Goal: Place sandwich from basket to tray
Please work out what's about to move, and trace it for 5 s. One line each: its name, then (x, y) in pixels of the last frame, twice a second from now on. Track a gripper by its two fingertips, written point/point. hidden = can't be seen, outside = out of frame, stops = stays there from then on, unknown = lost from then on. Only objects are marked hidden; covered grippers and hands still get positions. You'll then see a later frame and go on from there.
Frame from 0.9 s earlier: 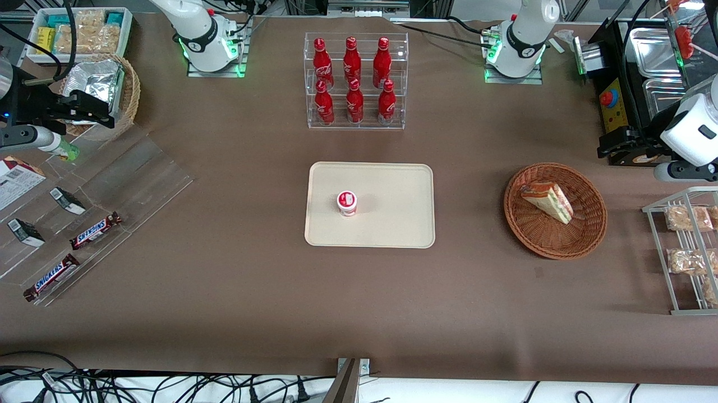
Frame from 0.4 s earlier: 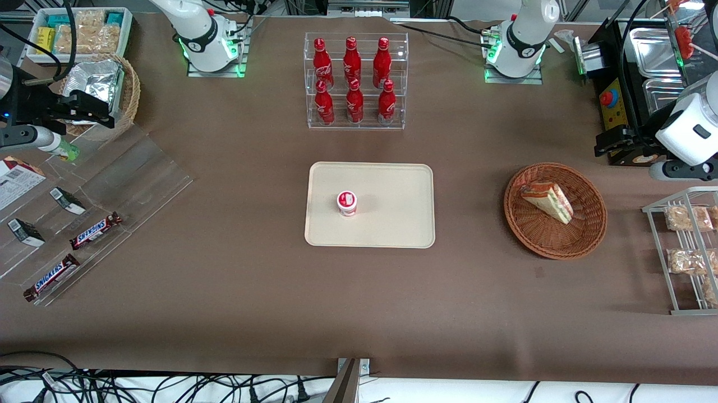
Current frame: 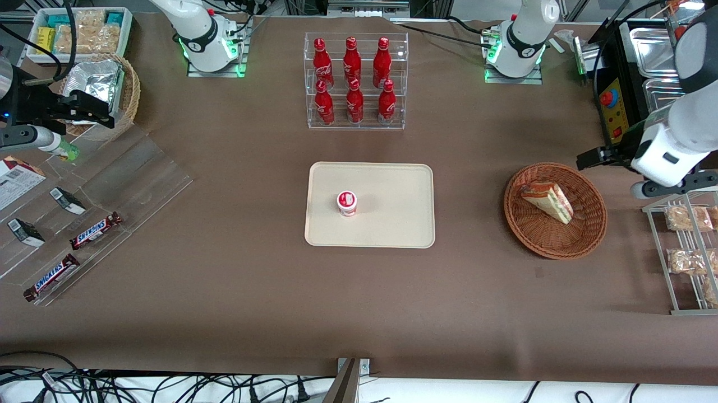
wrapped triangular sandwich: (549, 201) (549, 201) (549, 201) (549, 201) (549, 201) (550, 203) (561, 202) (585, 198) (558, 194) (486, 186) (440, 190)
gripper: (579, 166)/(619, 158) (561, 188)/(589, 171) (556, 196)/(578, 176) (546, 201)/(564, 181) (542, 206)/(559, 187) (546, 202)/(552, 195) (560, 200)/(564, 196) (586, 194)/(592, 191) (556, 187)/(563, 185) (480, 174)/(488, 174) (434, 177)/(441, 179)

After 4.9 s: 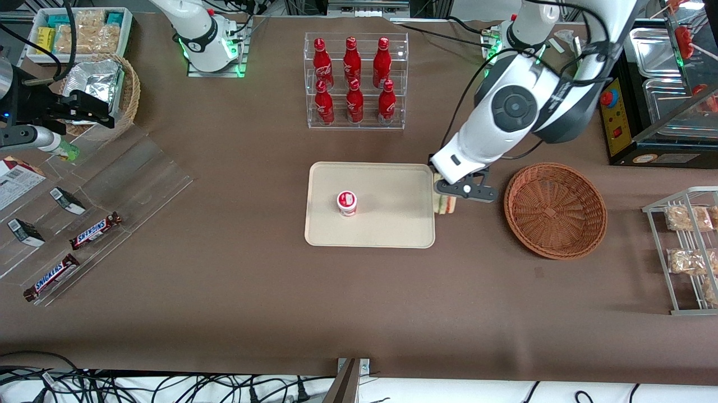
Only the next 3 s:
wrapped triangular sandwich: (444, 189) (421, 195) (403, 199) stops
gripper: (443, 175)/(450, 176) (407, 184)/(413, 185) (401, 188)/(407, 189) (394, 192)/(407, 193) (413, 205)/(448, 199) (484, 196)/(520, 179) (521, 194)/(558, 179)

